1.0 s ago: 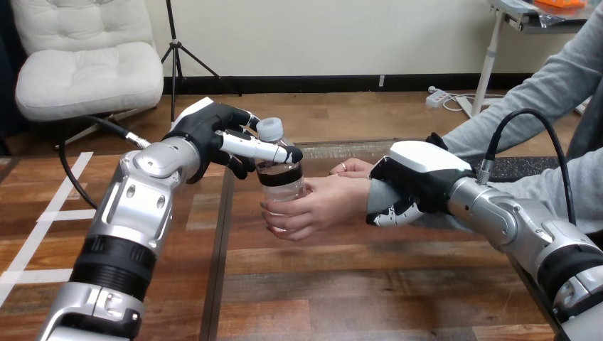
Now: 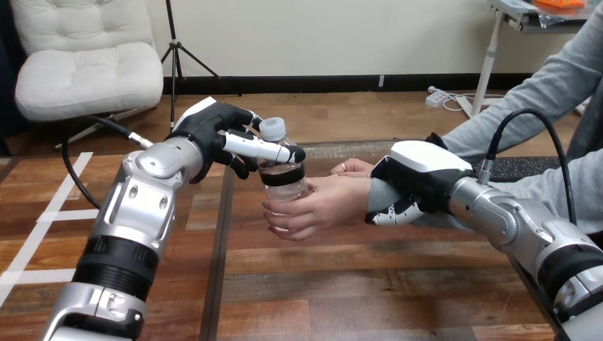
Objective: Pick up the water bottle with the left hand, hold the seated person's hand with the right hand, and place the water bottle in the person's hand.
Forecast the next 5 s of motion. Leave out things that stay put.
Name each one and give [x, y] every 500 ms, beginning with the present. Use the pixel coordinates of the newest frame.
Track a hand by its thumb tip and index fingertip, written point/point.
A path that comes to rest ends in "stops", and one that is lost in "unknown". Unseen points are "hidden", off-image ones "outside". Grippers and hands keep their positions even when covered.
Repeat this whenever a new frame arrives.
clear water bottle with black band: [283, 180] [284, 180] [286, 179] [287, 178] [288, 174] [289, 170] [292, 163] [295, 156] [299, 149] [300, 151] [299, 161]
left robot hand: [304, 154]/[268, 130] [306, 155]/[270, 130] [307, 155]/[272, 129] [309, 154]/[274, 127] [308, 141]/[276, 119] [306, 125]/[279, 109] [309, 112]/[280, 99] [312, 98]/[281, 90] [308, 70]/[270, 70] [307, 53]/[271, 57] [310, 45]/[273, 48]
right robot hand: [366, 219]/[372, 175] [366, 219]/[374, 175] [367, 219]/[374, 175] [368, 219]/[375, 175] [369, 219]/[375, 175] [369, 219]/[376, 174] [370, 219]/[376, 173] [370, 219]/[376, 173] [363, 216]/[374, 170] [350, 216]/[366, 169] [342, 201]/[357, 160]
person's left hand: [295, 182]/[263, 203] [296, 182]/[264, 203] [298, 181]/[265, 202] [298, 181]/[265, 201] [299, 179]/[266, 196] [301, 177]/[267, 191] [302, 174]/[268, 184] [304, 170]/[270, 176] [307, 164]/[272, 167] [308, 164]/[274, 170] [307, 172]/[273, 182]

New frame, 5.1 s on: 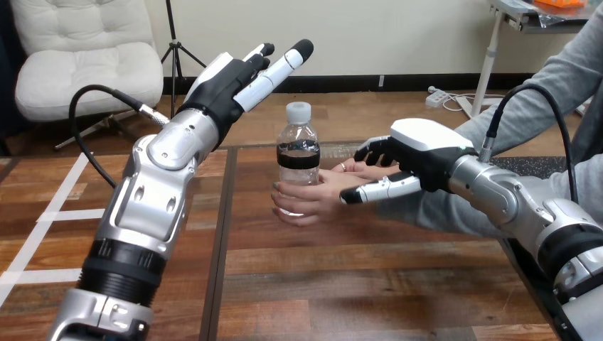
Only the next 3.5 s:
clear water bottle with black band: [299, 164] [298, 165] [298, 167] [297, 169] [297, 172] [296, 173] [297, 176] [299, 180]
left robot hand: [311, 43]/[273, 46] [301, 43]/[264, 44] [292, 43]/[255, 43] [282, 43]/[247, 41] [252, 42]/[231, 37] [219, 59]/[212, 47] [203, 99]/[203, 88] [190, 145]/[197, 136]
right robot hand: [340, 197]/[355, 157] [341, 186]/[355, 149] [342, 175]/[355, 141] [347, 155]/[356, 126] [373, 136]/[364, 107] [402, 138]/[370, 108] [417, 158]/[372, 130] [428, 181]/[375, 156]
person's left hand: [307, 173]/[273, 185] [307, 174]/[273, 186] [306, 175]/[273, 188] [306, 176]/[272, 190] [306, 179]/[273, 193] [305, 180]/[272, 195] [307, 183]/[274, 198] [310, 186]/[277, 202]

